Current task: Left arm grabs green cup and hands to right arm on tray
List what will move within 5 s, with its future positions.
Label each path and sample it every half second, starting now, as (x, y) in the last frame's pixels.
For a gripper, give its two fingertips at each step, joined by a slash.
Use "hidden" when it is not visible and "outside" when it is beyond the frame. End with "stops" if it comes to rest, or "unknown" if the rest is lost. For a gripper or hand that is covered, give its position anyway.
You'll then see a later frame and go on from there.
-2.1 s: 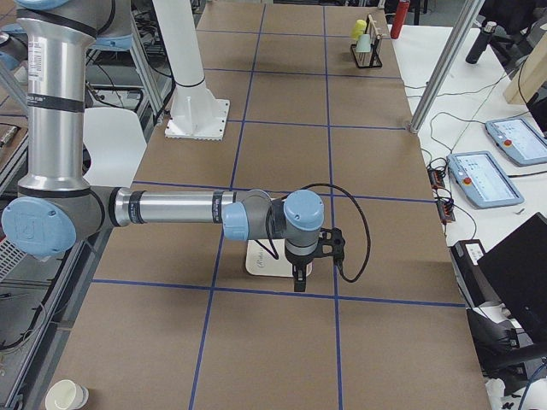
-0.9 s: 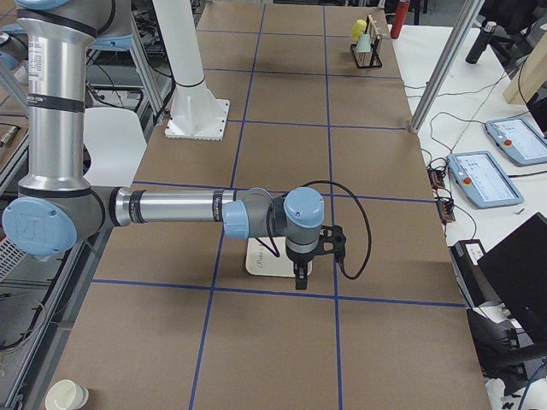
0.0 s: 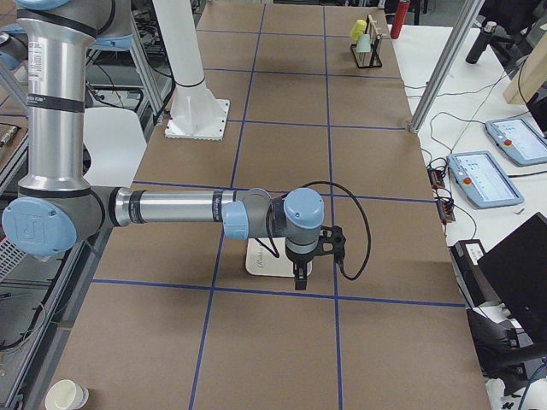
pale green cup: (363, 44) (363, 44) (363, 44) (363, 44) (363, 44) (363, 44) (363, 44) (363, 44) (365, 40) (368, 33) (369, 24)
robot's left gripper: outside (351, 6)/(347, 10) (368, 21)/(365, 26) (368, 27)/(364, 32) (366, 31)/(363, 36) (368, 32)/(365, 38) (366, 37)/(362, 43) (364, 40)/(361, 46) (366, 38)/(363, 43) (370, 31)/(367, 36) (371, 18)/(368, 22)

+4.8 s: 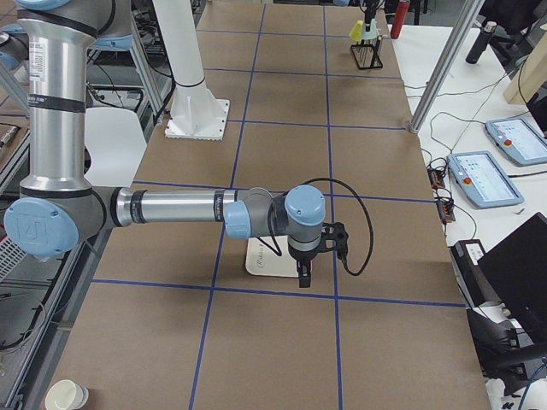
pale green cup: (370, 30) (367, 18) (360, 16) (353, 25) (346, 35) (339, 44) (326, 49) (310, 51) (299, 47) (293, 47) (289, 47)
robot's left gripper: (371, 25)/(368, 29) (369, 15)/(366, 18) (360, 14)/(358, 16) (356, 23)/(355, 24) (350, 37)/(347, 37) (341, 46)/(334, 44) (329, 49)/(318, 44) (316, 51)/(305, 44) (302, 46)/(290, 36) (300, 45)/(288, 33) (294, 51)/(283, 39)
robot's right gripper: (301, 251)/(304, 281) (301, 251)/(304, 281) (303, 250)/(306, 279) (309, 239)/(313, 268) (319, 209)/(321, 238) (327, 166)/(328, 194) (337, 115)/(333, 142) (335, 82)/(326, 107) (333, 57)/(322, 82) (324, 42)/(310, 65) (315, 35)/(303, 59)

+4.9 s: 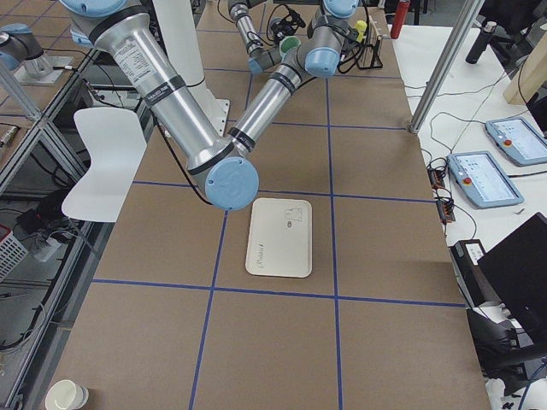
pale green cup: (290, 47) (288, 49) (286, 51) (284, 52) (284, 54) (286, 55) (288, 54) (289, 48) (287, 45) (281, 44) (276, 44)
robot's left gripper: (295, 50)/(284, 38) (291, 54)/(280, 41) (289, 55)/(278, 42) (289, 55)/(278, 42) (291, 55)/(280, 43) (294, 56)/(283, 46) (298, 50)/(288, 39) (296, 46)/(288, 34) (291, 45)/(283, 32) (286, 47)/(278, 33) (281, 47)/(273, 33)
robot's right gripper: (316, 35)/(304, 59) (307, 32)/(298, 57) (309, 28)/(303, 55) (313, 33)/(309, 61) (310, 42)/(305, 69) (305, 41)/(297, 67) (296, 35)/(288, 60) (290, 28)/(282, 53) (294, 24)/(286, 49) (294, 21)/(285, 45) (293, 18)/(284, 43)

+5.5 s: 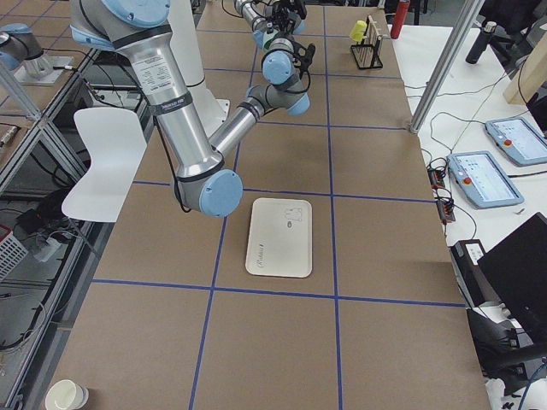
pale green cup: (272, 44) (270, 45) (269, 46) (267, 47) (266, 48) (265, 49) (265, 50) (264, 50) (264, 50) (267, 52) (272, 56)
robot's left gripper: (277, 47)/(270, 33) (275, 48)/(267, 34) (275, 49)/(267, 34) (272, 52)/(265, 37) (271, 52)/(263, 38) (269, 53)/(262, 39) (268, 54)/(261, 39) (268, 55)/(261, 40) (268, 55)/(261, 40) (268, 55)/(261, 37) (269, 55)/(261, 33)
robot's right gripper: (292, 18)/(283, 42) (290, 18)/(281, 42) (281, 26)/(273, 50) (285, 24)/(277, 49) (286, 30)/(278, 54) (283, 30)/(275, 54) (276, 36)/(272, 49) (273, 37)/(269, 49) (271, 42)/(270, 46) (272, 43)/(271, 45) (275, 46)/(274, 48)

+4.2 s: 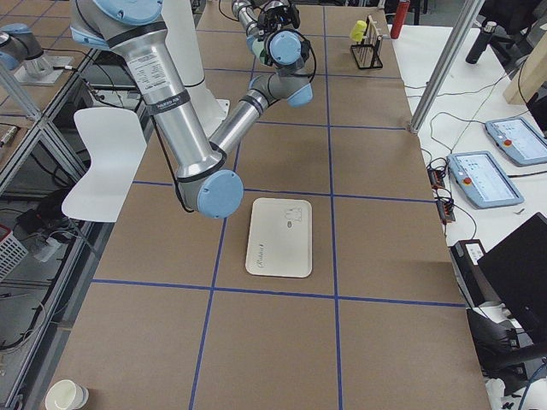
pale green cup: (264, 50) (269, 54) (275, 58) (302, 76) (332, 95) (336, 119) (332, 143) (310, 181) (294, 205) (283, 219) (280, 223)
robot's left gripper: (268, 55)/(261, 40) (269, 55)/(260, 33) (270, 55)/(262, 34) (283, 58)/(276, 40) (303, 67)/(296, 57) (311, 70)/(304, 69) (311, 62)/(300, 67) (304, 41)/(294, 47) (307, 13)/(298, 21) outside/(301, 4) outside/(300, 3)
robot's right gripper: (271, 42)/(270, 46) (272, 44)/(272, 46) (281, 49)/(281, 50) (314, 58)/(314, 59) (342, 85)/(341, 87) (346, 114)/(345, 115) (331, 143)/(331, 144) (312, 175)/(312, 176) (295, 203)/(295, 204) (285, 211)/(285, 212) (281, 217)/(280, 218)

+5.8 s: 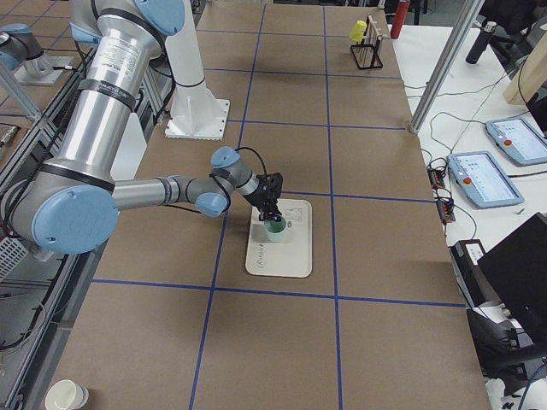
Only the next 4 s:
robot's left gripper: outside/(299, 3) outside/(299, 3) outside/(298, 4) outside outside stops
robot's right gripper: (280, 216)/(280, 220) (281, 206)/(280, 223) (290, 208)/(291, 231) (303, 217)/(307, 242) (287, 245)/(292, 272) (282, 257)/(286, 285) (283, 257)/(285, 286) (281, 252)/(282, 281) (283, 250)/(284, 279)

